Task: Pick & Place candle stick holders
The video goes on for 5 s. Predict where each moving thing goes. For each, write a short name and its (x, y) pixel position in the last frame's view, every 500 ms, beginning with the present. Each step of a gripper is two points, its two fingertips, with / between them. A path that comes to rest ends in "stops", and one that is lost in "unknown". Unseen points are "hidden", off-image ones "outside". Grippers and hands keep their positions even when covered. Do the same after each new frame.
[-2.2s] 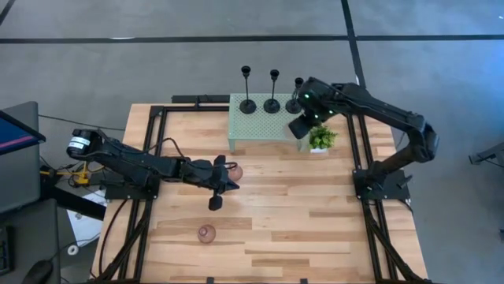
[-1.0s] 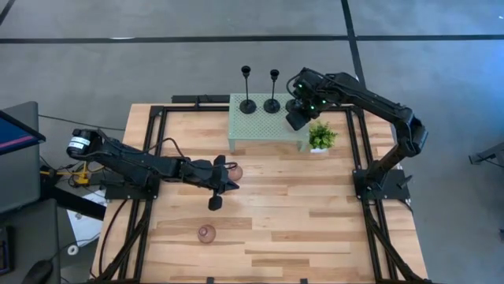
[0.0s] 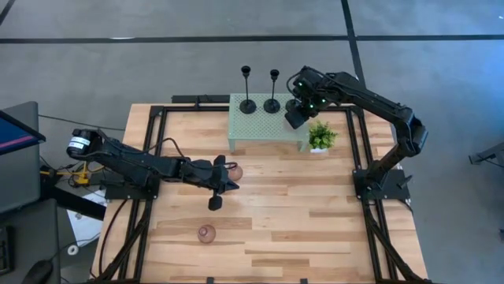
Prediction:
robot's right gripper: (296, 118)/(298, 116) (296, 118)/(298, 116) (296, 118)/(298, 117) (296, 118)/(298, 117) (295, 119)/(300, 116) (295, 112)/(299, 109) (306, 121)/(310, 118) (309, 123)/(312, 120) (308, 131)/(308, 131) (303, 133)/(303, 133) (297, 126)/(297, 126)

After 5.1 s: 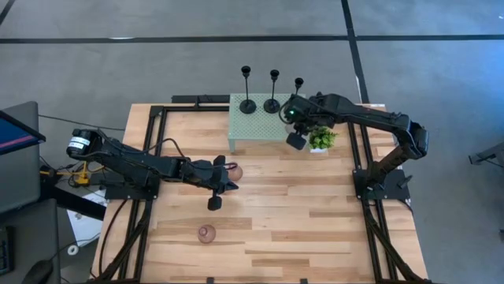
robot's left gripper: (238, 187)/(238, 187) (237, 187)/(237, 187) (222, 179)/(222, 179) (217, 176)/(217, 177) (220, 176)/(220, 176) (223, 175)/(223, 176) (223, 175)/(223, 175) (223, 175)/(223, 175) (223, 172)/(223, 173) (222, 165)/(224, 172) (227, 166)/(231, 177)
robot's right gripper: (297, 126)/(297, 126) (311, 135)/(311, 135) (302, 154)/(302, 154) (295, 166)/(295, 166) (293, 175)/(293, 175) (295, 183)/(295, 183) (299, 174)/(299, 174) (307, 168)/(307, 168) stops

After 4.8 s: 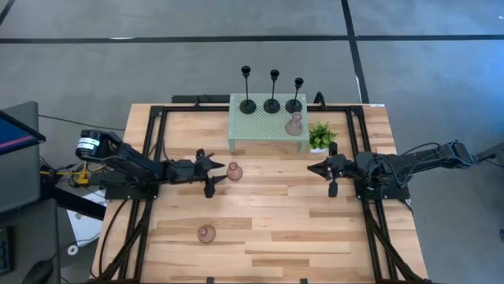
pink glass candle holder: (234, 171) (234, 171) (234, 171) (234, 170) (238, 171) (251, 156) (261, 136) (268, 127) (269, 125) stops
robot's left gripper: (225, 166)/(228, 176) (234, 163)/(238, 175) (236, 160)/(240, 171) (237, 162)/(239, 168) (241, 164)/(243, 170) (257, 148)/(259, 154) (263, 127)/(266, 133) (271, 118)/(273, 123) (272, 116)/(274, 122) (272, 114)/(276, 120) (273, 112)/(277, 119)

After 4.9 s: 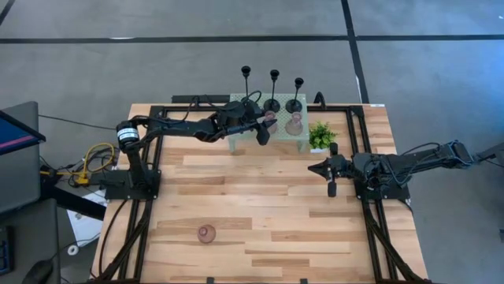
robot's left gripper: (272, 112)/(276, 119) (272, 110)/(276, 117) (273, 112)/(277, 119) (273, 111)/(277, 119) (274, 103)/(280, 114) (272, 108)/(275, 120) (226, 147)/(226, 149) (205, 187)/(205, 187) (198, 212)/(198, 212) (197, 222)/(197, 222) (198, 242)/(198, 242)

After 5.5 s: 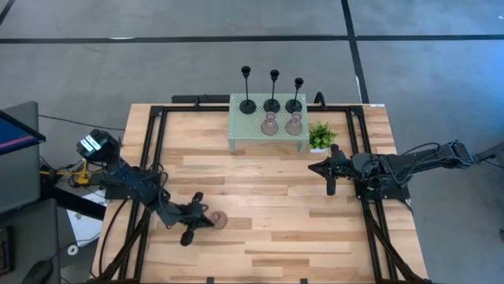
pink glass candle holder: (218, 220) (231, 204) (234, 200) (237, 195) (239, 191) (239, 191) (239, 191) (239, 191) (239, 190) (239, 189) (241, 163)
robot's left gripper: (214, 227)/(214, 227) (226, 206)/(226, 206) (233, 189)/(233, 189) (229, 201)/(229, 201) (230, 189)/(230, 192) (232, 183)/(232, 194) (241, 181)/(242, 195) (244, 182)/(245, 194) (244, 185)/(245, 191) (245, 184)/(245, 190) (247, 163)/(248, 170)

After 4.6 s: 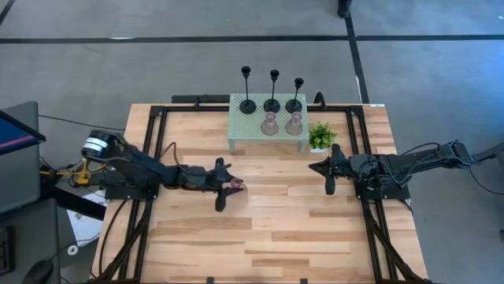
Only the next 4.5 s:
pink glass candle holder: (239, 189) (242, 156) (242, 127) (246, 122) stops
robot's left gripper: (244, 182)/(244, 189) (248, 153)/(250, 160) (244, 116)/(247, 121) (249, 114)/(252, 119) (249, 111)/(252, 117) (250, 113)/(253, 118) (250, 112)/(253, 117) (249, 108)/(255, 115) (252, 98)/(257, 107) (245, 117)/(246, 121)

